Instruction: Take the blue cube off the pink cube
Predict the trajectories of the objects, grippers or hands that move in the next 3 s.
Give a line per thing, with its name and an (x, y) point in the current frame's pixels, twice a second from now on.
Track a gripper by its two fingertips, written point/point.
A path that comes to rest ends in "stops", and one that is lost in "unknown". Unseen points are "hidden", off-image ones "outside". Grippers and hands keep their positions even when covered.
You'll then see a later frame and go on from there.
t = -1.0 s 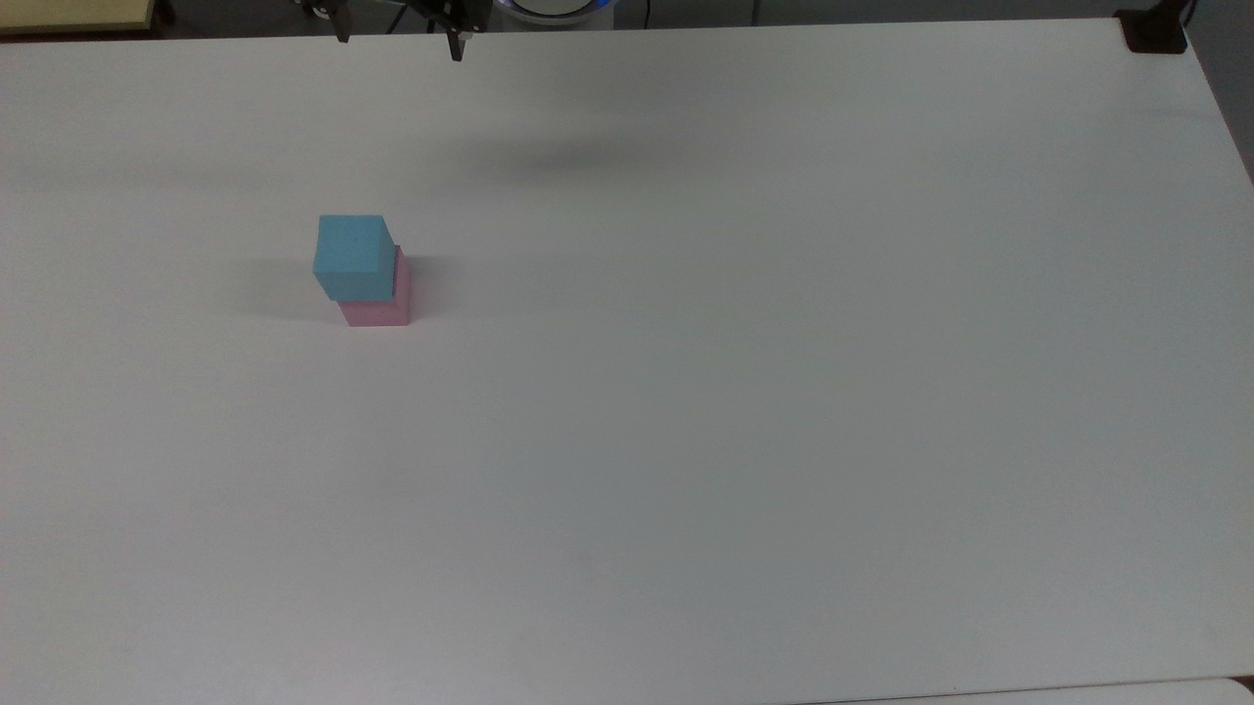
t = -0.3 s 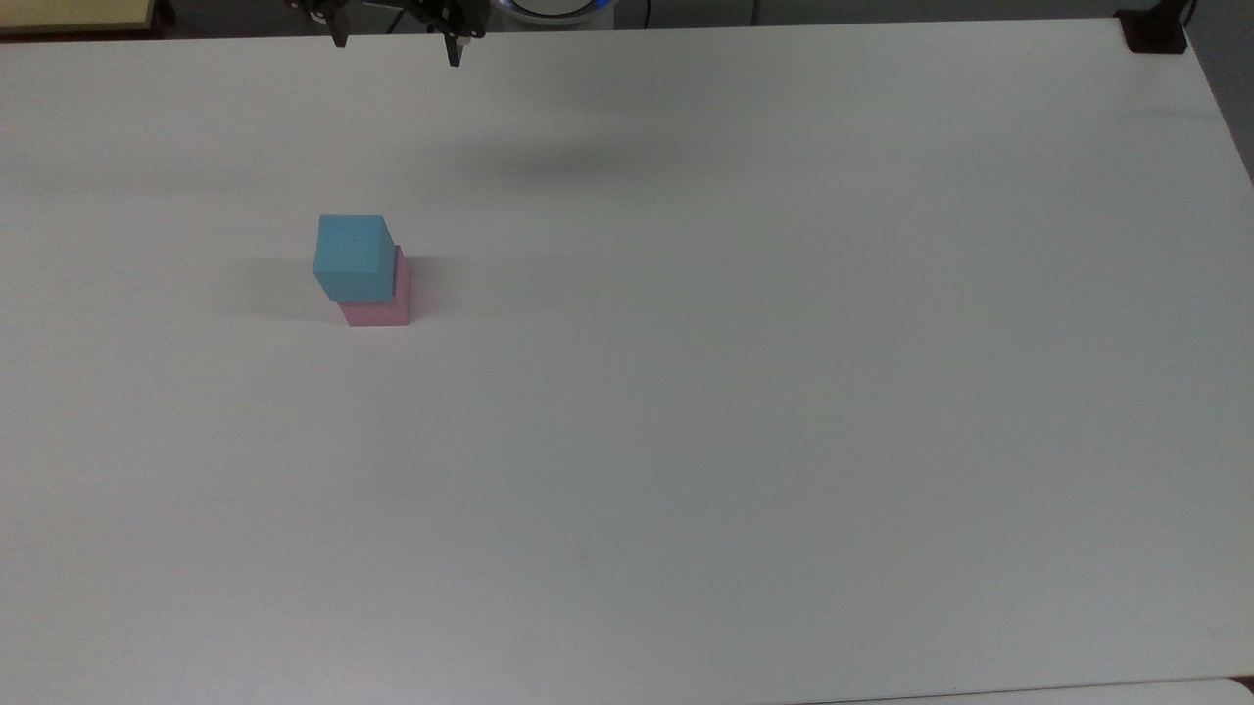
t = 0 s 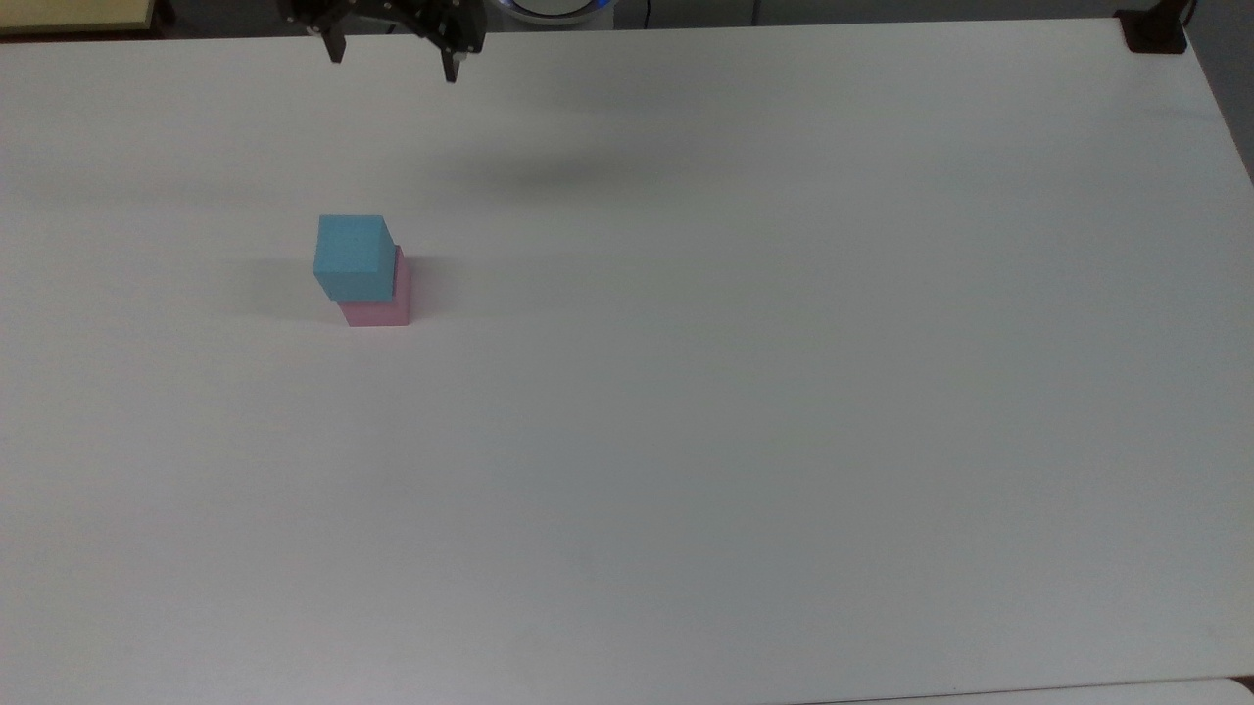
blue cube: (355, 259) (355, 259) (355, 259) (356, 271) (348, 387) (354, 417) (355, 417)
gripper: (344, 61)/(446, 78) (281, 177)/(376, 200) (311, 248)/(400, 258) (331, 262)/(386, 264) (317, 380)/(372, 384) (323, 411)/(400, 415) (299, 242)/(396, 260)

